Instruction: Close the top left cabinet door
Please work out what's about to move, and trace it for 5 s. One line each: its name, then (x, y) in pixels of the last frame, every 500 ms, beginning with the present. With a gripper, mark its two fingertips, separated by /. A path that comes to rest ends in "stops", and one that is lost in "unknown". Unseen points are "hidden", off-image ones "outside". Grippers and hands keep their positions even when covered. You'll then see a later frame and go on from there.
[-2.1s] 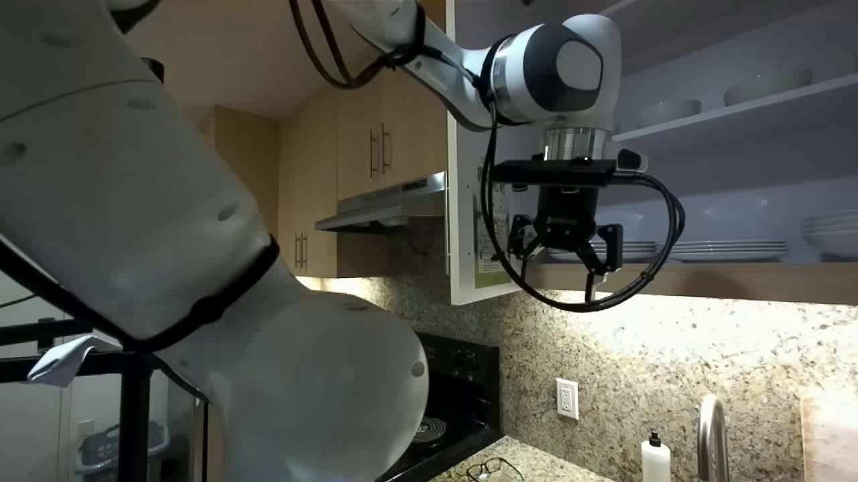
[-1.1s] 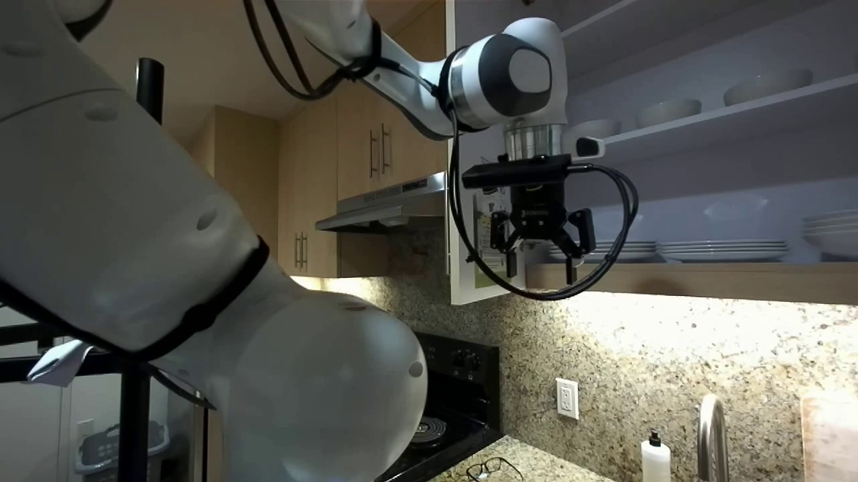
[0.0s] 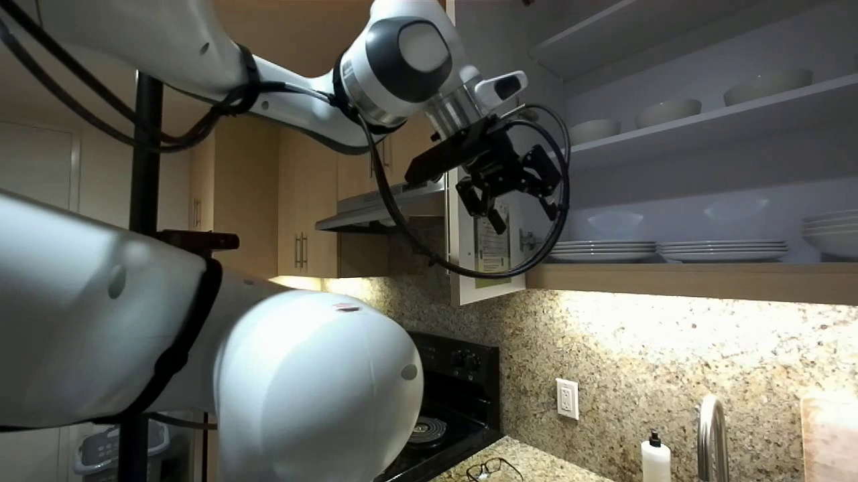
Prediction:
gripper: (554, 219)/(506, 232) (533, 181)/(489, 202) (518, 156)/(477, 184) (502, 141)/(464, 173) (478, 119)/(446, 155) (457, 117)/(428, 154) (457, 129)/(428, 166) (488, 135)/(456, 171) (513, 131)/(477, 167) (504, 131)/(470, 168) (476, 140)/(445, 177)

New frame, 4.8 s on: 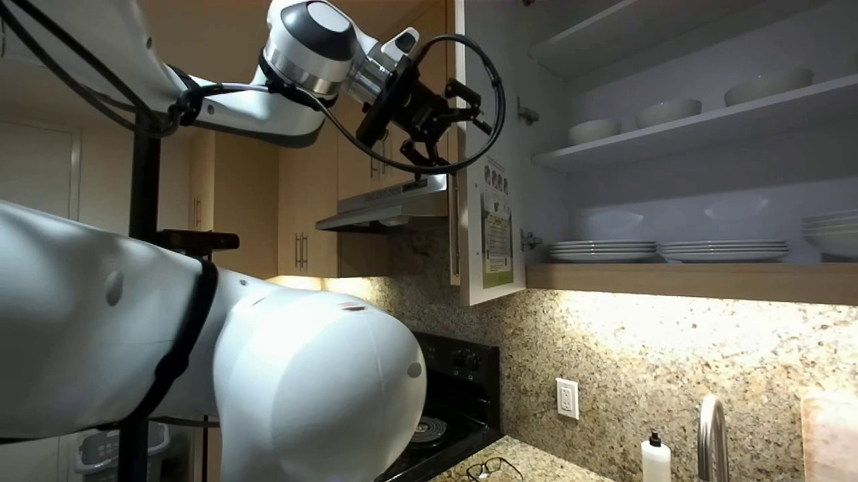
wooden cabinet door with metal handle: (492, 146) (495, 146) (495, 146) (498, 146) (507, 147) (515, 147) stops
gripper: (490, 135)/(457, 172) (467, 144)/(437, 180) (486, 144)/(454, 181) (506, 139)/(472, 174) (530, 131)/(491, 166) (556, 121)/(513, 157) (571, 117)/(527, 155) (517, 117)/(479, 155) (477, 132)/(444, 172) (482, 136)/(448, 174) (493, 122)/(460, 161)

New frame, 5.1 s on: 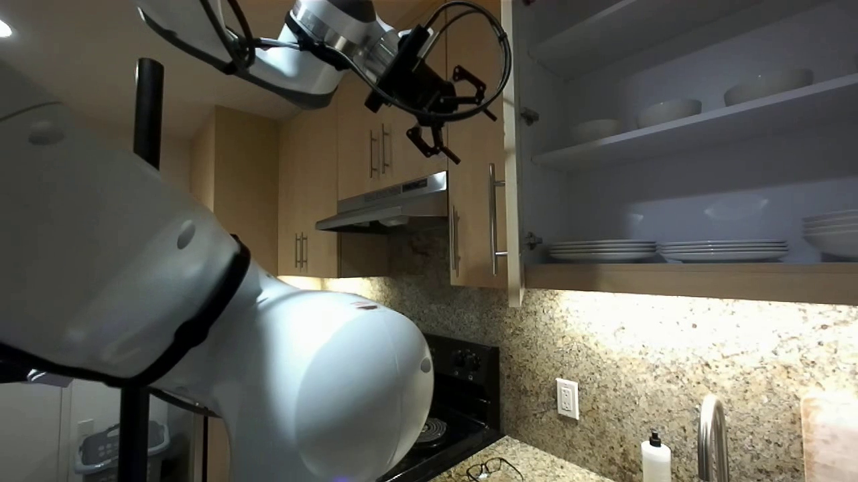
gripper: (495, 121)/(462, 160) (519, 112)/(484, 152) (510, 113)/(478, 155) (483, 117)/(455, 159) (518, 111)/(485, 153) (513, 124)/(477, 164) (496, 139)/(462, 181) (489, 141)/(457, 185) stops

